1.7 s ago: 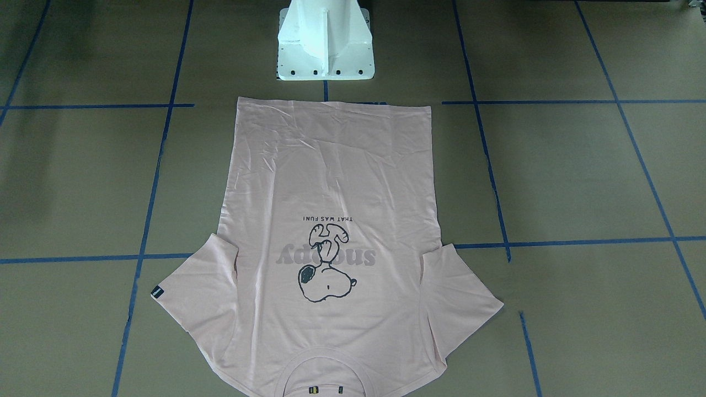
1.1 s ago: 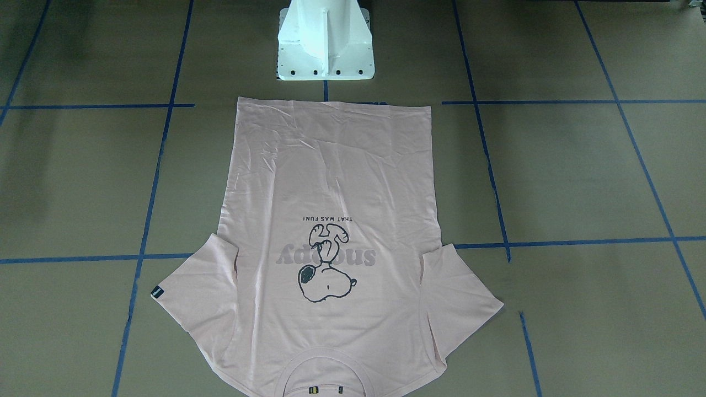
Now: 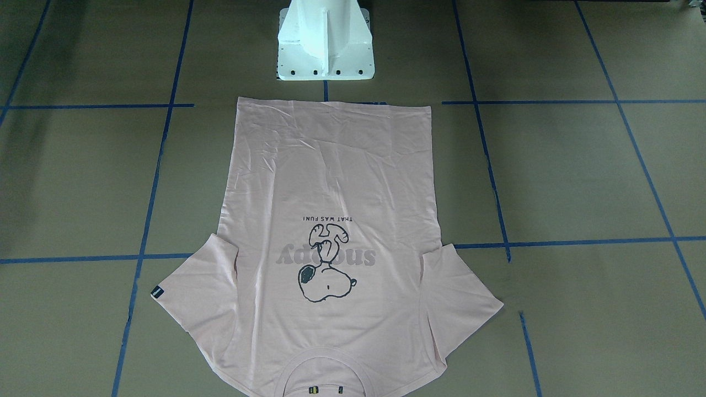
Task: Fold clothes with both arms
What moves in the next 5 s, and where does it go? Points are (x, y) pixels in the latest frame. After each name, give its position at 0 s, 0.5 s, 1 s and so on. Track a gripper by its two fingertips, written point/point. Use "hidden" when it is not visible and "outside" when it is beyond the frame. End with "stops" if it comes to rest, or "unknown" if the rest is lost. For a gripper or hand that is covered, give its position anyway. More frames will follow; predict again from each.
robot's left gripper: outside outside/(700, 114) outside/(698, 114) outside/(695, 112) outside/(695, 112) outside/(695, 112) outside/(695, 111) outside/(695, 110) outside/(695, 110) outside/(668, 133) (626, 223)/(584, 209)
robot's right gripper: outside (27, 231)/outside (159, 276)/(120, 272) (177, 300)/(145, 290) (173, 302)/(143, 293) (166, 302)/(150, 297) (176, 302)/(175, 302) (230, 297)/(228, 297) (261, 290)/(254, 289) (282, 283)/(246, 281) (259, 244)/(215, 244)

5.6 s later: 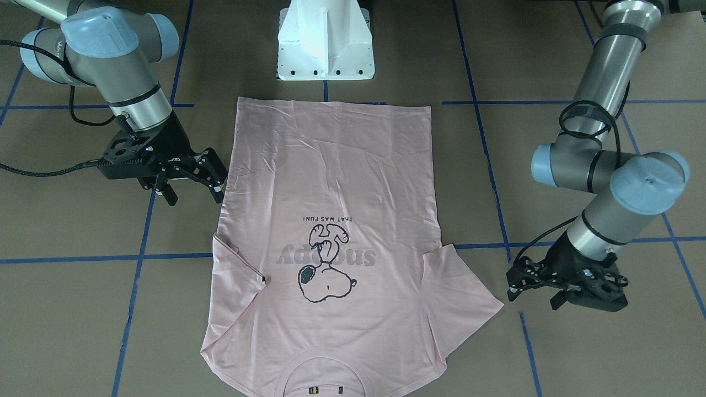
robot's left gripper: (552, 309)/(511, 300) (521, 315)/(489, 308) (511, 315)/(492, 310) (492, 314)/(492, 314) (437, 303)/(436, 303) (416, 320)/(415, 320) (404, 321)/(403, 321) (391, 310)/(381, 310) (368, 256)/(349, 255) (380, 206)/(356, 205) (393, 185)/(368, 186)
robot's right gripper: (220, 201)/(177, 204) (215, 199)/(172, 202) (214, 200)/(171, 203) (214, 200)/(171, 203) (212, 204)/(170, 206) (212, 206)/(170, 207) (214, 205)/(171, 207) (216, 205)/(174, 207) (248, 173)/(213, 169) (267, 118)/(240, 110) (253, 105)/(230, 96)

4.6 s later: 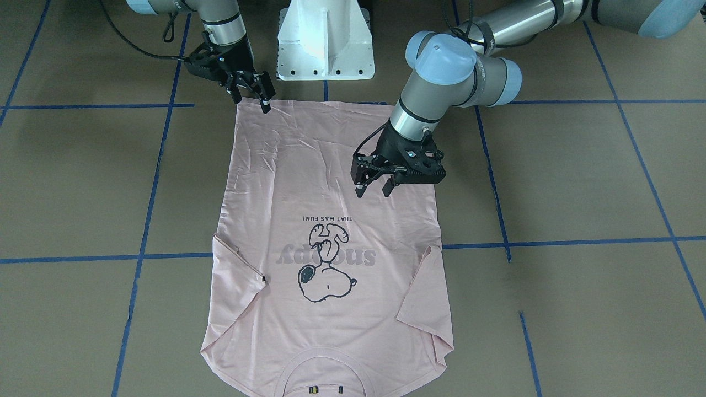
robot's left gripper: (384, 196)/(358, 196) (393, 184)/(368, 185) (392, 180)/(368, 181) (395, 177)/(370, 178) (395, 177)/(371, 177) (401, 172)/(376, 173) (418, 151)/(394, 152) (433, 126)/(412, 130) (438, 115)/(418, 120) (435, 110)/(417, 114) (432, 106)/(415, 111)
robot's right gripper: (266, 112)/(240, 104) (250, 105)/(228, 95) (250, 104)/(231, 95) (251, 104)/(232, 95) (248, 104)/(236, 98) (243, 101)/(243, 101) (243, 96)/(243, 96) (240, 90)/(240, 90) stops

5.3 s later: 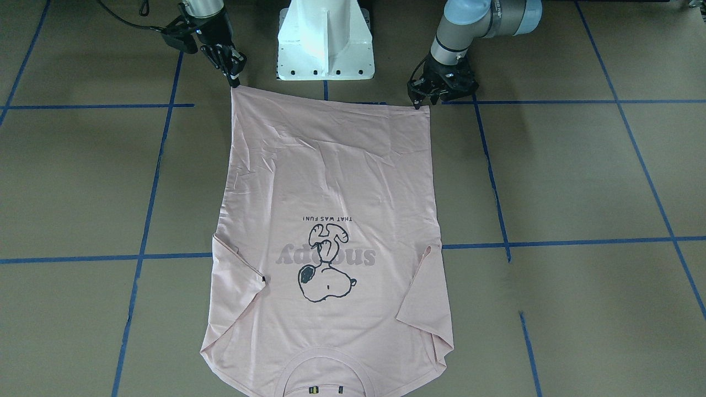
pink Snoopy T-shirt: (328, 257) (328, 257) (328, 257) (325, 245) (321, 230) (319, 223) (320, 244) (321, 261) (321, 269) (321, 274) (321, 275)
robot's left gripper: (432, 106)/(416, 110) (429, 108)/(419, 110) (421, 107)/(421, 107) (415, 89)/(414, 89) (402, 57)/(402, 57) (405, 65)/(405, 65) (403, 119)/(403, 119) (416, 173)/(416, 173) (425, 180)/(425, 180) (441, 197)/(441, 197) (435, 237)/(434, 237)
robot's right gripper: (236, 88)/(236, 88) (236, 88)/(236, 88) (236, 88)/(236, 88) (231, 83)/(230, 83) (216, 66)/(216, 66) (216, 81)/(216, 81) (223, 149)/(223, 149) (206, 205)/(206, 205) (182, 218)/(182, 218) (181, 256)/(180, 256) (193, 294)/(193, 293)

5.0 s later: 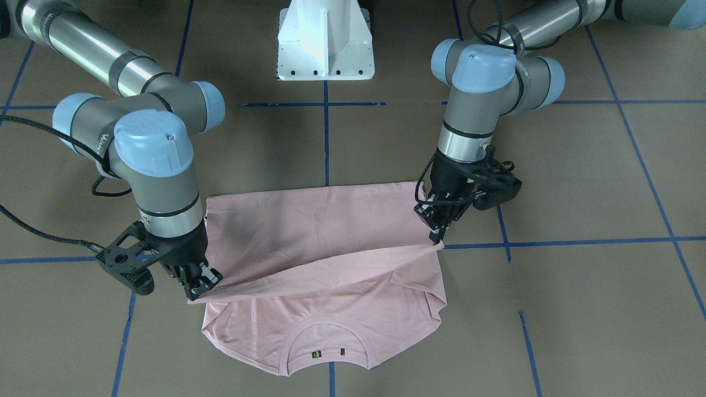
robot's left gripper: (435, 241)/(435, 241) (443, 276)/(442, 276) (440, 288)/(440, 289) (438, 290)/(436, 291) (439, 285)/(432, 288) (439, 274)/(432, 276) (436, 268)/(428, 270) (431, 264)/(423, 266) stops
robot's right gripper: (194, 296)/(194, 296) (195, 324)/(194, 324) (199, 332)/(198, 331) (208, 329)/(206, 328) (215, 321)/(203, 314) (217, 246)/(200, 238) (216, 204)/(198, 194) (222, 204)/(204, 194) (218, 211)/(201, 201) (217, 213)/(200, 202) (211, 209)/(209, 208)

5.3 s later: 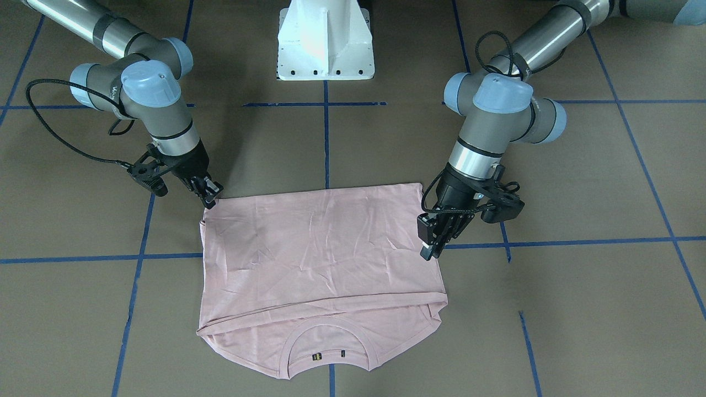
pink Snoopy T-shirt: (321, 276) (301, 249) (285, 212) (269, 174) (268, 171) (268, 171) (268, 171) (268, 171) (287, 184) (312, 203) (332, 217)
robot's left gripper: (432, 259)/(424, 261) (431, 256)/(423, 257) (426, 251)/(418, 253) (406, 210)/(394, 212) (398, 162)/(385, 166) (392, 155)/(379, 159) (396, 164)/(385, 167) (389, 165)/(389, 165) (403, 178)/(402, 178) (434, 239)/(434, 239) (436, 316)/(435, 316)
robot's right gripper: (211, 207)/(211, 207) (206, 165)/(206, 165) (229, 70)/(229, 70) (239, 55)/(224, 51) (224, 95)/(199, 85) (219, 122)/(193, 111) stops

